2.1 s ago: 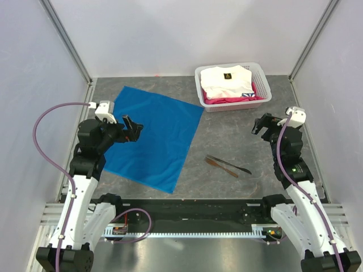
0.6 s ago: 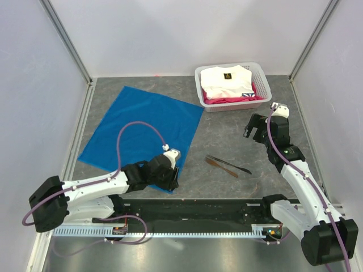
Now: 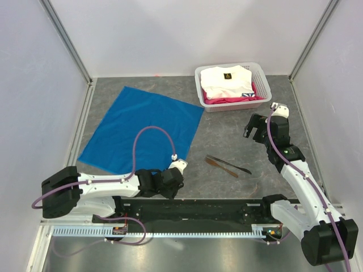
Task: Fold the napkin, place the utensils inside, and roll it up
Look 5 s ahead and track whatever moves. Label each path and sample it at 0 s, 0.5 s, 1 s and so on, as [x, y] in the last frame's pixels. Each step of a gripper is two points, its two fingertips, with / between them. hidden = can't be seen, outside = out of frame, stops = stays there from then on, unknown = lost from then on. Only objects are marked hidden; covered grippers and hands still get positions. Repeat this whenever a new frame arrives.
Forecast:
blue napkin: [144, 138] [144, 138] [145, 138] [146, 138] [146, 137] [144, 130] [142, 125] [140, 124] stops
robot's left gripper: [171, 189]/[176, 192] [170, 187]/[176, 190] [169, 189]/[174, 191] [172, 191]/[172, 191] [181, 185]/[181, 185] [160, 141]/[160, 141] [146, 112]/[146, 112] [138, 95]/[138, 95] [130, 97]/[130, 97] [125, 95]/[125, 95] [125, 95]/[125, 95]
robot's right gripper: [246, 127]/[264, 132] [246, 127]/[264, 132] [245, 128]/[263, 132] [246, 128]/[264, 132] [246, 128]/[264, 132] [246, 128]/[264, 132] [245, 126]/[263, 131] [243, 122]/[261, 126] stops

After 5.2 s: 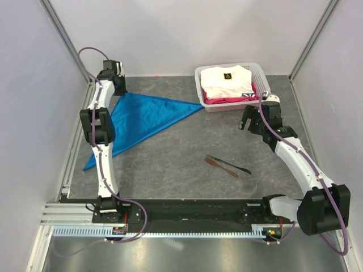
brown wooden fork: [221, 167] [221, 167] [221, 167] [221, 167] [221, 167] [221, 167] [221, 167] [219, 170] [183, 160] [162, 143] [148, 127]
robot's left gripper: [124, 95]/[124, 95] [124, 94]/[124, 94] [120, 94]/[127, 94] [117, 81]/[129, 79] [138, 91]/[151, 91] [136, 119]/[149, 120] [137, 121]/[150, 122] [138, 120]/[150, 121] [137, 120]/[150, 121] [127, 119]/[141, 118] [116, 117]/[130, 115]
robot's right gripper: [241, 123]/[259, 127] [241, 124]/[258, 128] [240, 124]/[258, 128] [240, 124]/[257, 128] [216, 147]/[231, 146] [219, 162]/[231, 159] [217, 169]/[226, 166] [218, 170]/[219, 170] [188, 164]/[188, 164] [157, 138]/[157, 138] [147, 126]/[147, 126]

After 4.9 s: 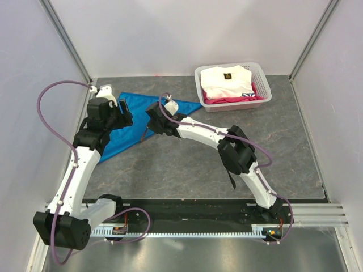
brown wooden fork: [150, 129] [142, 124] stops
black knife: [226, 168] [226, 168] [226, 168] [226, 168] [226, 168] [226, 168] [226, 168] [226, 168] [226, 168] [223, 167] [203, 161]
robot's left gripper: [117, 117]/[131, 115] [114, 117]/[128, 114] [114, 117]/[129, 114] [115, 117]/[130, 115] [115, 117]/[130, 115] [119, 117]/[134, 114] [126, 117]/[140, 116] [128, 118]/[142, 117] stops
robot's right gripper: [149, 126]/[149, 126] [141, 124]/[141, 124] [144, 124]/[144, 124] [143, 122]/[144, 125] [142, 119]/[146, 124] [164, 114]/[172, 119] [215, 140]/[226, 142] [221, 154]/[230, 154] [220, 157]/[227, 157] [220, 157]/[220, 157] [200, 151]/[200, 151]

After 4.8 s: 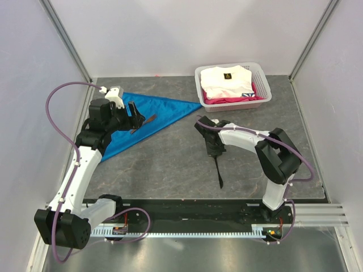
black knife: [217, 166] [188, 156] [167, 146] [152, 138] [145, 129] [143, 127] [145, 130] [145, 130] [146, 129] stops
robot's right gripper: [215, 156]/[215, 156] [184, 142]/[184, 142] [166, 137]/[166, 137] [155, 129]/[155, 129] [150, 121]/[150, 121] [151, 121]/[151, 121] [153, 126]/[153, 126] [154, 125]/[154, 125] [154, 123]/[154, 123] [156, 122]/[156, 122] [155, 117]/[158, 121]

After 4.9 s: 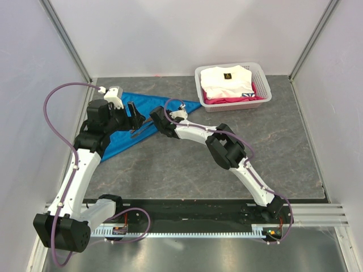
blue napkin: [138, 123] [138, 123] [138, 123] [138, 123] [138, 123] [138, 123] [138, 123] [138, 122] [141, 123] [145, 125] [146, 126]
brown wooden fork: [143, 124] [143, 124] [143, 124] [143, 124] [143, 124] [143, 124] [143, 124] [143, 124] [142, 127] [145, 131] [146, 131]
robot's right gripper: [156, 120]/[157, 121] [161, 116]/[166, 122] [192, 104]/[197, 108] [188, 112]/[191, 115] [187, 111]/[189, 113] [188, 112]/[189, 113] [188, 112]/[188, 112] [186, 115]/[186, 115] [182, 130]/[182, 130] [193, 135]/[193, 136] [208, 130]/[211, 133]

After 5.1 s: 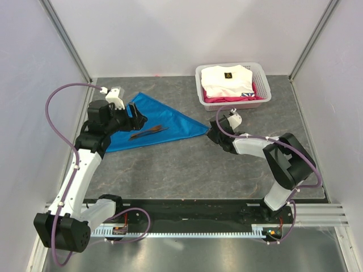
robot's right gripper: [208, 131]/[211, 133] [208, 131]/[210, 133] [209, 130]/[211, 131] [209, 129]/[211, 131] [210, 129]/[210, 129] [215, 130]/[215, 130] [197, 125]/[197, 125] [175, 123]/[175, 123] [156, 131]/[156, 131] [146, 135]/[146, 135] [141, 137]/[141, 137]

